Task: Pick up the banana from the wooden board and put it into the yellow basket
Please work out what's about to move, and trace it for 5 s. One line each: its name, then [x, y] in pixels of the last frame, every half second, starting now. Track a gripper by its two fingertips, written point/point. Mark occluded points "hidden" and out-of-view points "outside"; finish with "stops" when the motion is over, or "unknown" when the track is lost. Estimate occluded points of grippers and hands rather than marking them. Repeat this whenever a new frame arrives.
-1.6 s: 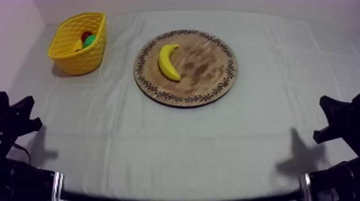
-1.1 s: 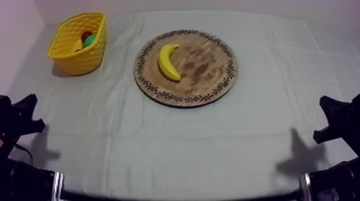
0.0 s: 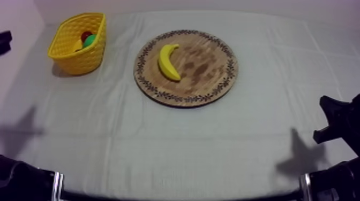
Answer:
robot's left gripper: [9, 38]/[9, 38] outside outside outside [145, 8]/[145, 8] [152, 26]/[152, 26] [138, 24]/[167, 25] [135, 39]/[167, 41] [142, 51]/[171, 51] [149, 60]/[176, 61] [155, 59]/[174, 60]

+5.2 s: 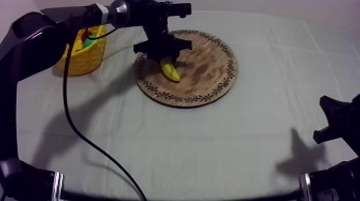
yellow banana: [168, 63] [163, 53] [146, 39] [97, 18] [58, 6] [55, 1] [65, 7] [73, 21] [74, 33] [74, 42] [79, 43]
robot's left gripper: [156, 59]/[172, 60] [157, 57]/[169, 58] [142, 32]/[154, 33] [87, 13]/[99, 14] outside outside outside [70, 22]/[79, 21] [68, 25]/[80, 24] [59, 27]/[82, 25] [54, 11]/[65, 9]

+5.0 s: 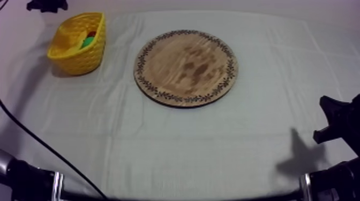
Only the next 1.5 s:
robot's left gripper: [54, 11]/[65, 9] outside outside [3, 46]/[3, 46]

